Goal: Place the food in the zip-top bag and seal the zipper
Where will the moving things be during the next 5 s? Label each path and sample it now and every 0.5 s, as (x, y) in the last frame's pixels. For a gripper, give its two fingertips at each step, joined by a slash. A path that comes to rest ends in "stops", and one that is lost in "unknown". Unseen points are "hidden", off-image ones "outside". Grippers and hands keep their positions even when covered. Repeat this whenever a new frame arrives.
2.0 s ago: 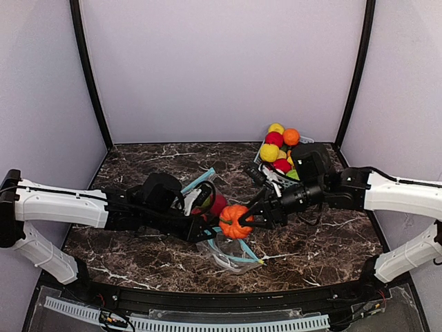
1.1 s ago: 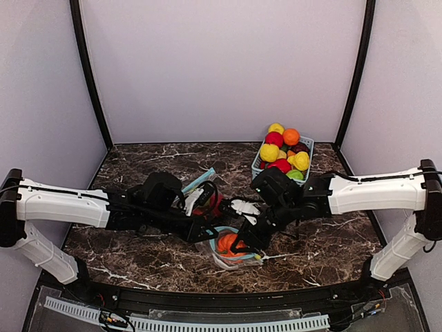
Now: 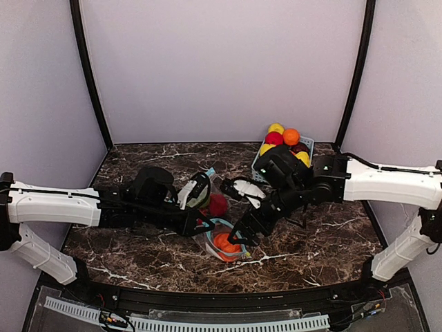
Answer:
right gripper: (230, 239)/(242, 242) (225, 235)/(237, 240) (222, 239)/(232, 246) (223, 239)/(233, 247) (239, 214)/(249, 223) (267, 173)/(274, 183) (285, 150)/(288, 159) (290, 134)/(291, 143) (289, 129)/(289, 139) stops

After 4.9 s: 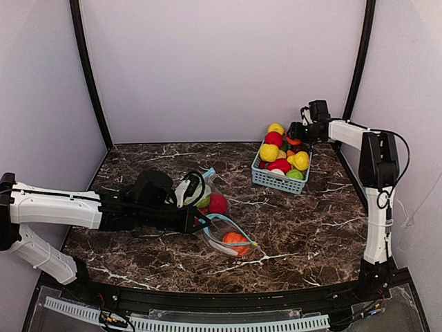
small orange pumpkin: (235, 244) (235, 244) (236, 249) (237, 253) (234, 253) (233, 253) (234, 253) (234, 253) (234, 252) stops
round orange fruit: (294, 136) (301, 128) (252, 187) (212, 236) (212, 238) (211, 240) (210, 240) (210, 241) (208, 240) stops
clear zip-top bag with blue zipper: (227, 237) (227, 237) (226, 244) (224, 250) (222, 248) (220, 248) stops
left gripper: (210, 221)/(209, 224) (210, 221)/(209, 224) (204, 229)/(203, 232) (198, 234)/(198, 238) (198, 234)/(198, 238) (198, 235)/(197, 237) (198, 236)/(197, 238) (197, 237)/(196, 239) (196, 237)/(195, 240) stops
right gripper: (289, 129)/(289, 138) (297, 122)/(294, 131) (252, 181)/(247, 193) (214, 230)/(209, 244) (211, 230)/(208, 243) (209, 231)/(208, 243) (210, 231)/(207, 244) (211, 231)/(206, 245) (212, 231)/(206, 245) (213, 229)/(209, 243) (208, 228)/(208, 237)

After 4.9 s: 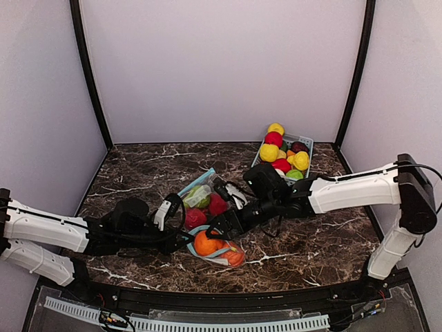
small orange pumpkin: (231, 254) (231, 255) (228, 252) (225, 249) (223, 247) (221, 248) (221, 250) (220, 251) (219, 254) stops
round orange fruit: (207, 243) (206, 243) (204, 242) (202, 241) (197, 242) (195, 245) (195, 247) (194, 249) stops
clear zip-top bag with blue zipper: (216, 247) (216, 248) (214, 246) (212, 245) (209, 243) (207, 243) (207, 245) (206, 246) (204, 248) (201, 251) (203, 252)
left gripper: (193, 238)/(193, 241) (193, 238)/(193, 241) (192, 237)/(191, 240) (190, 236)/(190, 238) (186, 234)/(186, 237) (184, 235)/(183, 237) (184, 236)/(183, 239) (185, 238)/(184, 241) (187, 230)/(185, 234) (210, 232)/(205, 238) (225, 240)/(221, 245)
right gripper: (209, 228)/(209, 237) (207, 229)/(205, 237) (209, 236)/(212, 245) (211, 243)/(218, 254) (219, 239)/(227, 246) (232, 244)/(235, 250) (235, 251)/(236, 256) (232, 247)/(234, 252) (230, 246)/(231, 250) stops

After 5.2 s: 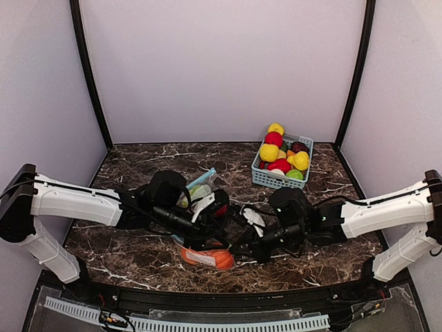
small orange pumpkin: (220, 257) (221, 257) (222, 256) (221, 258) (224, 255) (233, 252) (243, 248) (254, 244) stops
round orange fruit: (193, 252) (195, 253) (194, 255) (195, 260) (197, 259) (206, 257) (218, 255) (229, 253) (232, 252) stops
clear zip-top bag with blue zipper: (204, 252) (205, 253) (206, 253) (205, 257) (207, 255) (217, 252) (229, 249) (241, 246) (245, 246) stops
left gripper: (230, 243)/(226, 248) (231, 245)/(227, 250) (234, 244)/(230, 249) (235, 243)/(232, 247) (235, 239)/(233, 243) (233, 239)/(230, 242) (229, 240)/(227, 243) (226, 240)/(224, 244) (223, 241)/(222, 244) (220, 241)/(219, 245) (217, 241)/(216, 244)
right gripper: (230, 248)/(231, 252) (233, 248)/(234, 251) (233, 247)/(234, 251) (234, 246)/(235, 250) (238, 241)/(239, 244) (247, 235)/(249, 239) (258, 230)/(260, 234) (269, 225)/(271, 229) (273, 225)/(274, 228) stops

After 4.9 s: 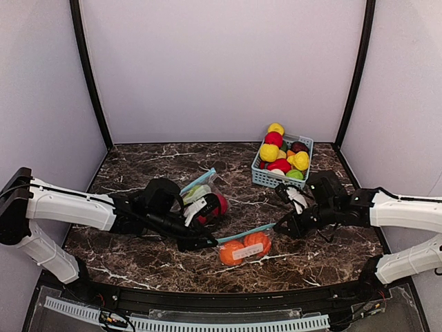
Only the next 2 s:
left gripper: (218, 241)/(216, 245) (212, 232)/(208, 236) (174, 200)/(170, 205) (128, 184)/(125, 191) (105, 175)/(102, 188)
right gripper: (274, 226)/(275, 230) (271, 222)/(278, 229) (287, 204)/(295, 210) (314, 189)/(319, 197) (332, 174)/(338, 191)

